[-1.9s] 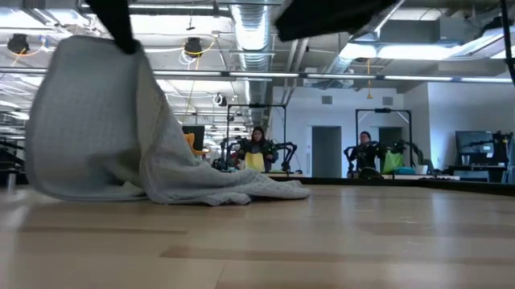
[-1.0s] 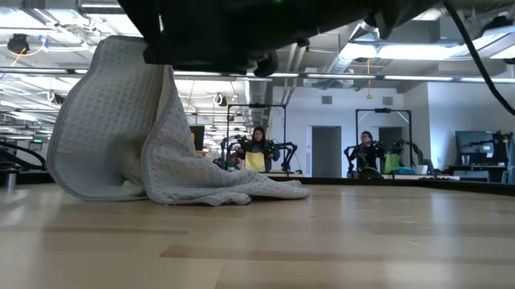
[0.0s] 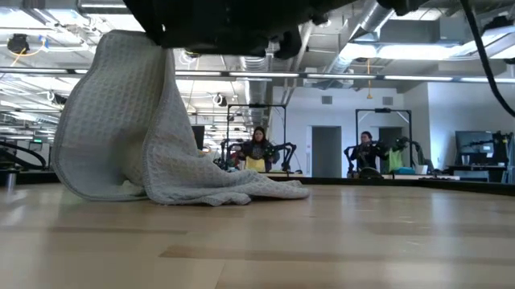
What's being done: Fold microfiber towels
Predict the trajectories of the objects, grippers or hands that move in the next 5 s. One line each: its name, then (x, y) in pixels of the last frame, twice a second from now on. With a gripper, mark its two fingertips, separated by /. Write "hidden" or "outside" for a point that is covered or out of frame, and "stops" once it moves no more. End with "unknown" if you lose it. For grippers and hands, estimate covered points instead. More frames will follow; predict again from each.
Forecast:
gray waffle-weave towel: (144, 139) (146, 139) (181, 132) (181, 130) (181, 128) (181, 128) (181, 128) (181, 127) (183, 126) (201, 122) (262, 115)
robot's left gripper: (161, 45)/(161, 45) (162, 44)/(162, 44) (185, 6)/(185, 6) (181, 6)/(181, 6) (183, 6)/(183, 6) (183, 6)/(183, 6) (184, 6)/(184, 6) (181, 6)/(181, 6) (180, 7)/(180, 7) (162, 21)/(162, 21) (190, 25)/(190, 25)
robot's right gripper: (167, 43)/(197, 49) (170, 76)/(198, 81) (180, 99)/(208, 102) (195, 87)/(215, 80) (208, 168)/(213, 161) (223, 191)/(227, 179) (209, 206)/(219, 190) (219, 205)/(233, 197) (233, 203)/(234, 203) (289, 113)/(289, 113) (359, 55)/(359, 55)

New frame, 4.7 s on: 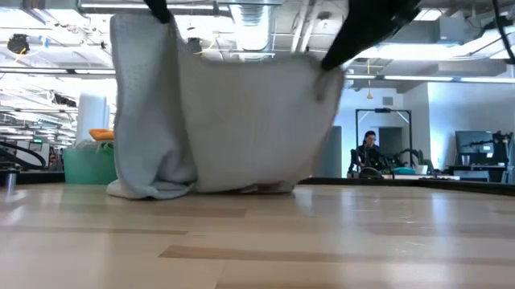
gray waffle-weave towel: (217, 119) (291, 112) (322, 107) (306, 107) (308, 118) (313, 131) (310, 142) (314, 154) (308, 166) (308, 171) (310, 177)
robot's left gripper: (166, 23)/(166, 23) (214, 31)/(214, 31) (257, 26)/(257, 26) (235, 30)/(235, 30) (203, 46)/(203, 46) (167, 64)/(167, 64) (170, 88)/(170, 88) (203, 105)/(203, 105) (194, 134)/(194, 134) (197, 138)/(197, 139) (201, 140)/(205, 146)
robot's right gripper: (323, 68)/(323, 68) (376, 55)/(376, 55) (393, 33)/(393, 33) (400, 38)/(400, 38) (467, 69)/(467, 69) outside (512, 114)/(511, 114) (450, 131)/(450, 131) (418, 135)/(418, 135) (410, 140)/(411, 137) (404, 144)/(406, 135)

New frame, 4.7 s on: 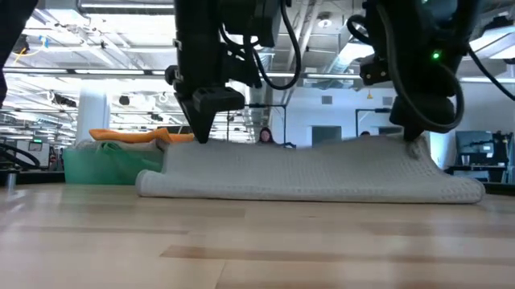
gray waffle-weave towel: (310, 173) (311, 180) (311, 186) (312, 192) (311, 192) (314, 191) (337, 187) (361, 180) (386, 174) (389, 174) (392, 174)
robot's left gripper: (199, 140)/(201, 142) (200, 139)/(205, 146) (177, 147)/(170, 152) (179, 170)/(172, 181) (160, 189)/(152, 200) (155, 191)/(154, 191) (246, 145)/(246, 145) (336, 120)/(336, 120) (393, 110)/(393, 110) (396, 109)/(397, 109) (398, 102)/(402, 104)
robot's right gripper: (407, 141)/(408, 136) (405, 147)/(410, 133) (419, 104)/(419, 101) (436, 93)/(430, 93) (432, 95)/(428, 94) (439, 92)/(433, 91) (451, 58)/(445, 63) (452, 54)/(445, 59) (455, 57)/(448, 61) stops

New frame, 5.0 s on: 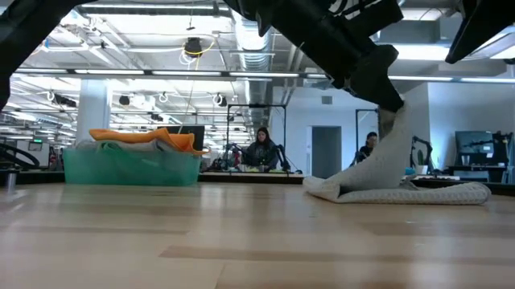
gray waffle-weave towel: (392, 174) (395, 179) (399, 184) (402, 189) (400, 189) (403, 188) (406, 188) stops
robot's left gripper: (398, 102)/(402, 104) (382, 106)/(390, 112) (323, 70)/(327, 75) (304, 51)/(307, 54) (300, 53)/(303, 57) (293, 57)/(297, 61) (284, 72)/(287, 76) (286, 71)/(290, 75) (285, 72)/(288, 75) (295, 73)/(298, 76) (350, 143)/(351, 154)
robot's right gripper: (455, 58)/(448, 62) (454, 58)/(446, 62) (429, 135)/(420, 136) (389, 180)/(388, 175) (389, 195)/(391, 186) (400, 181)/(406, 171) (410, 169)/(413, 160) (396, 185)/(393, 177) (400, 182)/(403, 171) (417, 163)/(420, 154) (437, 115)/(432, 117)

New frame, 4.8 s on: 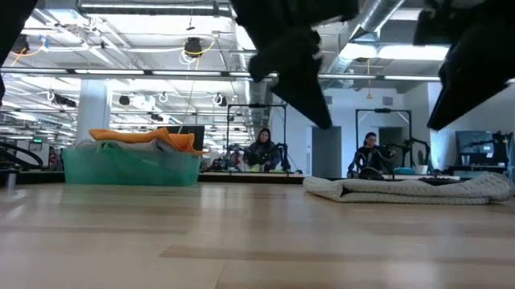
gray waffle-weave towel: (409, 190) (409, 190) (409, 190) (392, 189) (376, 189) (302, 175) (244, 157) (229, 141) (224, 140) (208, 128) (180, 131)
robot's left gripper: (329, 118)/(329, 126) (350, 175)/(350, 188) (344, 191)/(347, 203) (332, 200)/(332, 201) (298, 183)/(298, 183) (247, 136)/(247, 136) (227, 115)/(227, 115) (219, 90)/(219, 90) (226, 95)/(226, 95) (200, 88)/(200, 88) (179, 95)/(179, 95)
robot's right gripper: (431, 130)/(428, 128) (438, 112)/(432, 115) (438, 112)/(432, 115) (438, 112)/(432, 115) (437, 103)/(431, 108) (435, 93)/(429, 99) (436, 94)/(429, 100) (435, 93)/(429, 100) (432, 93)/(427, 99) (426, 94)/(422, 100) (426, 92)/(422, 97)

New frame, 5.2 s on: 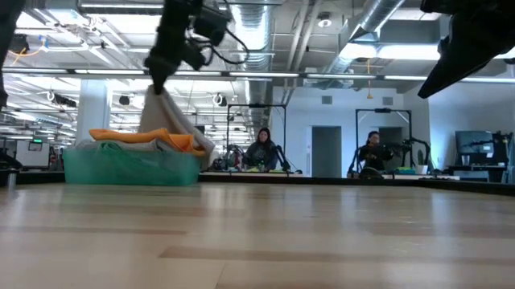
gray waffle-weave towel: (172, 131) (159, 138) stops
robot's left gripper: (157, 94)/(157, 94) (125, 123)/(125, 123) (122, 124)/(119, 126) (116, 106)/(113, 112) (143, 69)/(143, 70) (140, 1)/(140, 1) (136, 1)/(136, 1) (118, 13)/(118, 13) (128, 55)/(128, 55) (134, 69)/(134, 69) (131, 67)/(131, 67)
robot's right gripper: (424, 91)/(420, 96) (423, 90)/(419, 95) (423, 90)/(419, 95) (416, 66)/(410, 74) (392, 3)/(391, 6) outside outside outside outside/(486, 0) (487, 22)/(485, 23) (476, 29)/(473, 31)

